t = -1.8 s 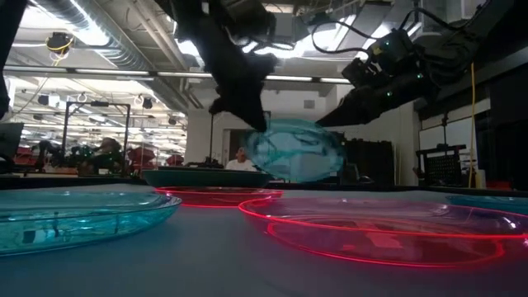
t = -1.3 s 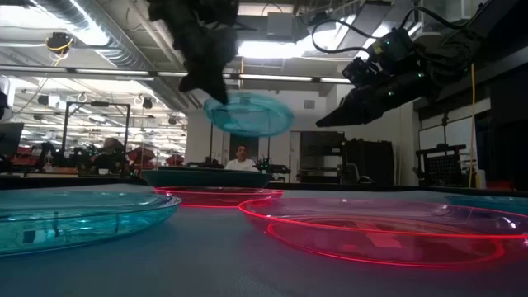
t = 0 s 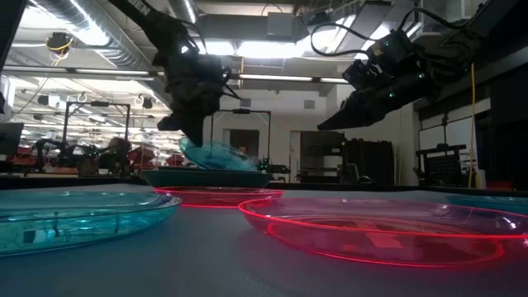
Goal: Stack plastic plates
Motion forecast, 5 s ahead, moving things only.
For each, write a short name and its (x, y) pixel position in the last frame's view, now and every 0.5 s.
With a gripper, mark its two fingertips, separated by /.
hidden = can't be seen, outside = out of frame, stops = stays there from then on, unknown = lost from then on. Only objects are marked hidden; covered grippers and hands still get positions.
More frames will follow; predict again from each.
translucent blue plastic plate: (219, 158) (207, 160) (213, 161) hidden hidden hidden hidden hidden hidden hidden hidden
robot's left gripper: (199, 145)/(199, 145) (187, 150)/(187, 150) (198, 150)/(198, 150) (197, 150)/(198, 150) (195, 150)/(199, 150) (199, 142)/(202, 141) (205, 121)/(208, 118) (174, 93)/(175, 86) (123, 86)/(124, 78) (113, 144)/(114, 141) (121, 173)/(120, 173)

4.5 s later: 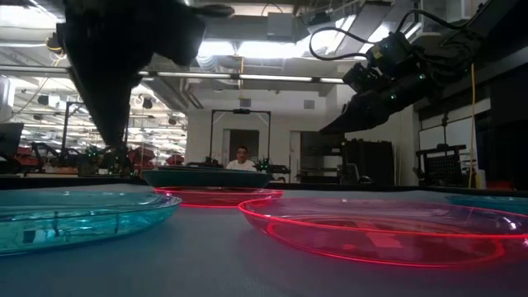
translucent blue plastic plate: (74, 220) (74, 220) (74, 215) (76, 191) (84, 150) (87, 183) (89, 216) (91, 236) (91, 236) (91, 236) (92, 231)
robot's left gripper: (113, 144)/(114, 141) (121, 173)/(120, 173) (125, 179)/(123, 179) (105, 214)/(101, 215) (100, 214)/(97, 214) (87, 204)/(85, 204) (100, 203)/(97, 201) (105, 206)/(100, 204) stops

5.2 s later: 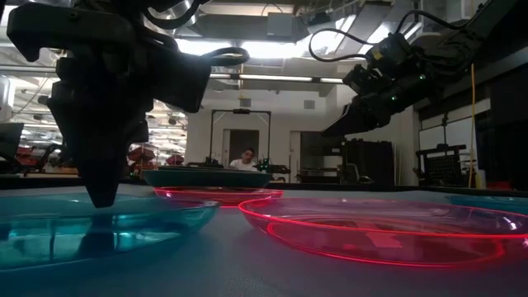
translucent blue plastic plate: (92, 228) (96, 229) (92, 165) (163, 96) (210, 116) (210, 133) (209, 145) (208, 158) (206, 170) hidden hidden
robot's left gripper: (104, 204)/(104, 204) (107, 191)/(107, 191) (113, 128)/(113, 128) (170, 90)/(170, 90) (198, 108)/(198, 108) (194, 124)/(194, 124) (197, 152)/(197, 152) (191, 167)/(191, 167) (189, 168)/(193, 166) (190, 167)/(194, 165) (194, 158)/(198, 156)
robot's right gripper: (323, 134)/(322, 134) (323, 134)/(322, 134) (323, 134)/(322, 134) (323, 135)/(322, 135) (327, 140)/(325, 140) (329, 143)/(327, 143) (329, 144)/(328, 144) stops

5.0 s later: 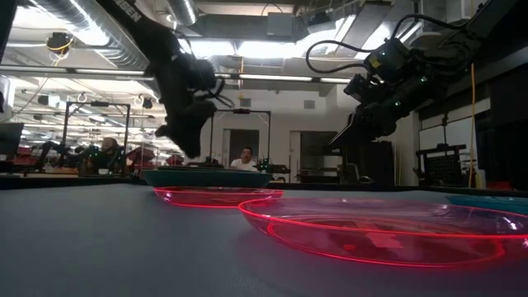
robot's left gripper: (194, 158)/(198, 156) (205, 110)/(208, 107) (226, 85)/(228, 81) (233, 68)/(234, 62) stops
robot's right gripper: (331, 147)/(330, 147) (331, 147)/(330, 147) (330, 140)/(326, 141) (346, 130)/(336, 130) (406, 138)/(392, 141) (482, 167)/(461, 171) (471, 177)/(453, 179) (481, 201)/(462, 202) (484, 206)/(465, 208) (490, 206)/(470, 208) (481, 207)/(480, 207)

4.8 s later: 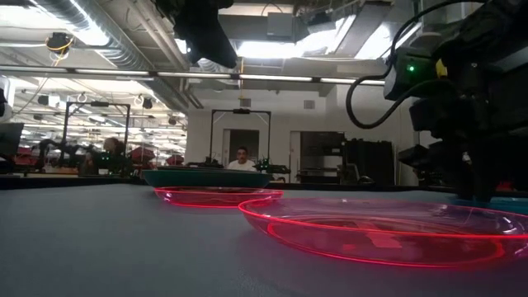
translucent blue plastic plate: (495, 205) (493, 206) (465, 192) (389, 157) (290, 115) (272, 119) (262, 118) stops
robot's left gripper: (235, 65)/(235, 59) (235, 65)/(235, 59) (235, 65)/(235, 59) (235, 65)/(235, 59) (233, 59)/(233, 53) (232, 69)/(237, 66) (242, 86)/(247, 85) (240, 93)/(246, 93) stops
robot's right gripper: (487, 207)/(475, 208) (473, 206)/(472, 206) (429, 181)/(429, 181) (338, 117)/(338, 117) (299, 92)/(299, 92) (287, 106)/(287, 106) (280, 96)/(280, 96) stops

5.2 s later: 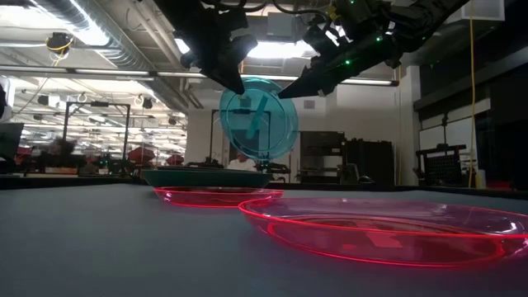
translucent blue plastic plate: (258, 119) (257, 117) (239, 123) (210, 139) (205, 151) (200, 164) (200, 167) (200, 169) hidden hidden hidden
robot's left gripper: (242, 91)/(242, 91) (245, 94)/(245, 94) (229, 100)/(229, 100) (189, 123)/(189, 123) (187, 147)/(187, 147) (181, 159)/(183, 158) (188, 159)/(194, 156) (185, 162)/(195, 156) (185, 162)/(196, 156) (189, 159)/(200, 154) (222, 129)/(232, 121)
robot's right gripper: (280, 96)/(280, 96) (292, 93)/(292, 92) (327, 101)/(325, 99) stops

